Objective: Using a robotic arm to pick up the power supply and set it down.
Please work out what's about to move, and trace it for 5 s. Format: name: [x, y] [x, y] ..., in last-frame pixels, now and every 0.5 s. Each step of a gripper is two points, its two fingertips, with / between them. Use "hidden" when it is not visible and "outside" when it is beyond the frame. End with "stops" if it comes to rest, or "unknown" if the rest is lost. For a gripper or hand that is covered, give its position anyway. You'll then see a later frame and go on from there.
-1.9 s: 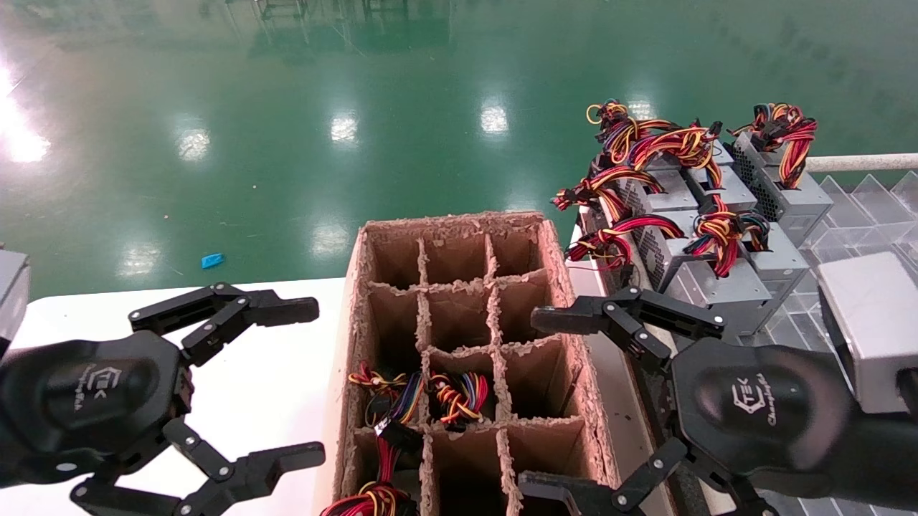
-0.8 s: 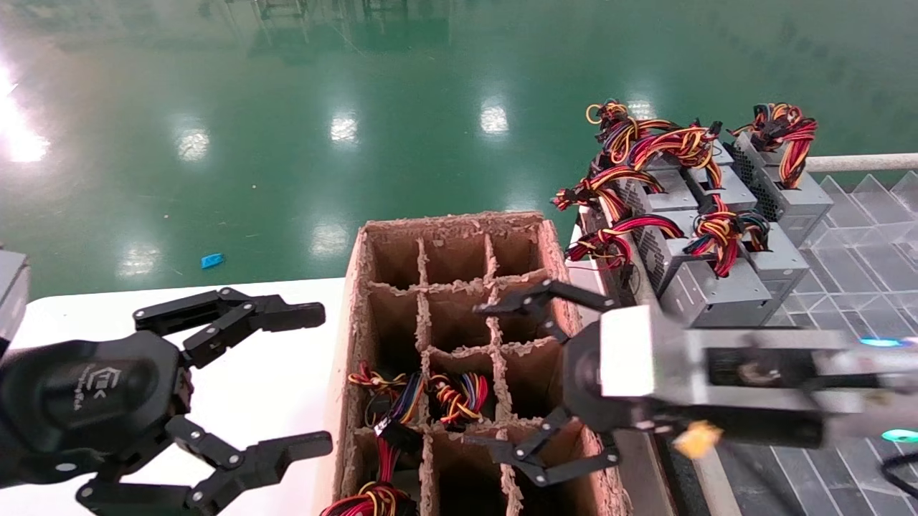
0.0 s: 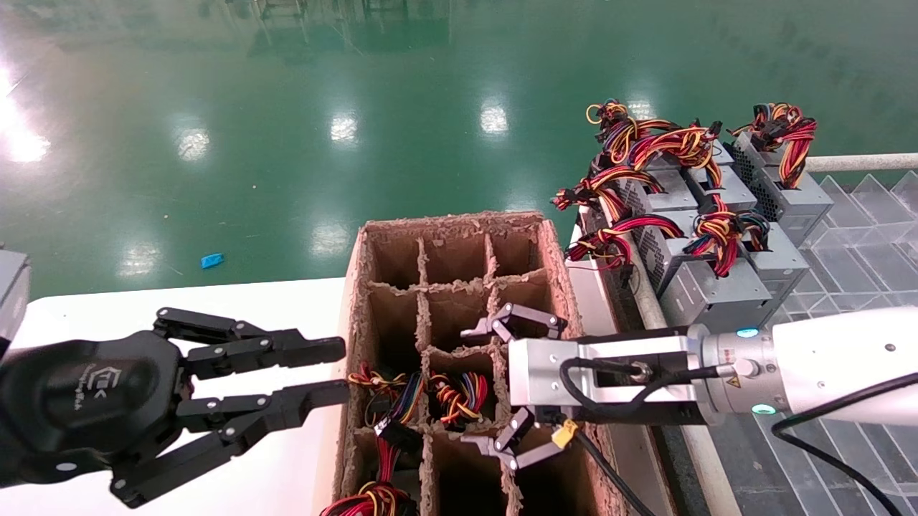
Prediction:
gray power supply with colored cables: [462, 400] [460, 398] [459, 397] [458, 394] [461, 363] [468, 289] [476, 215] [699, 110] [850, 224] [870, 260] [832, 335]
robot's left gripper: [345, 394]/[342, 346] [347, 375]/[346, 363] stops
robot's right gripper: [479, 431]/[478, 352] [477, 406]/[480, 334] [467, 403]/[469, 351] [461, 389]/[462, 368] [462, 364]/[462, 356] [464, 252]/[463, 243] [533, 54]/[533, 40] outside outside outside outside

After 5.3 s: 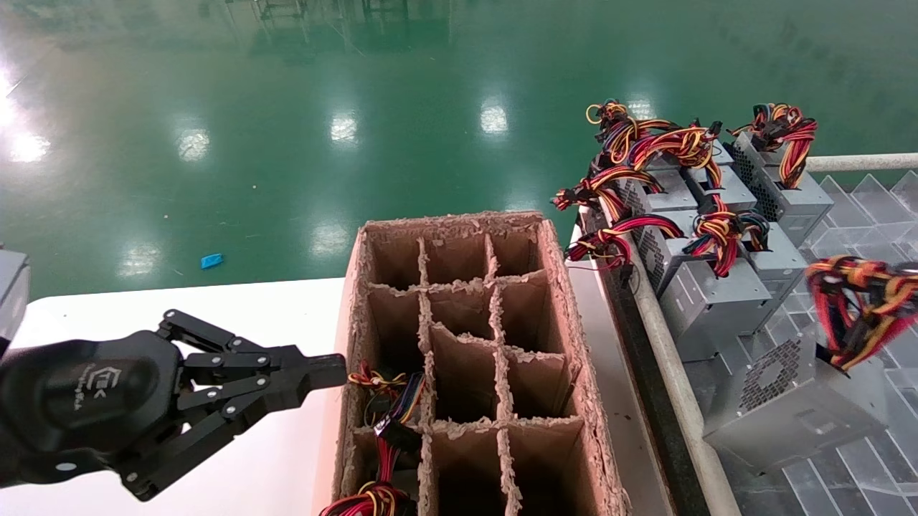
gray power supply with colored cables: [803, 391] [762, 356] [731, 343] [723, 349] [719, 357] stops
robot's left gripper: [347, 373]/[347, 366] [347, 373]/[347, 366] [347, 373]/[347, 366] [347, 373]/[347, 366] [347, 373]/[347, 366] [347, 373]/[347, 366] [347, 373]/[347, 366] [347, 379]/[346, 359] [343, 405]/[339, 338] [329, 438]/[324, 317] [321, 451]/[317, 310]
robot's right gripper: outside [828, 265]/[828, 257] [771, 263]/[771, 256] [758, 273]/[758, 264] [764, 296]/[765, 268] [775, 318]/[782, 245] [724, 353]/[734, 251] [658, 391]/[667, 279] [603, 431]/[611, 310] [559, 475]/[563, 343] [546, 491]/[549, 355]

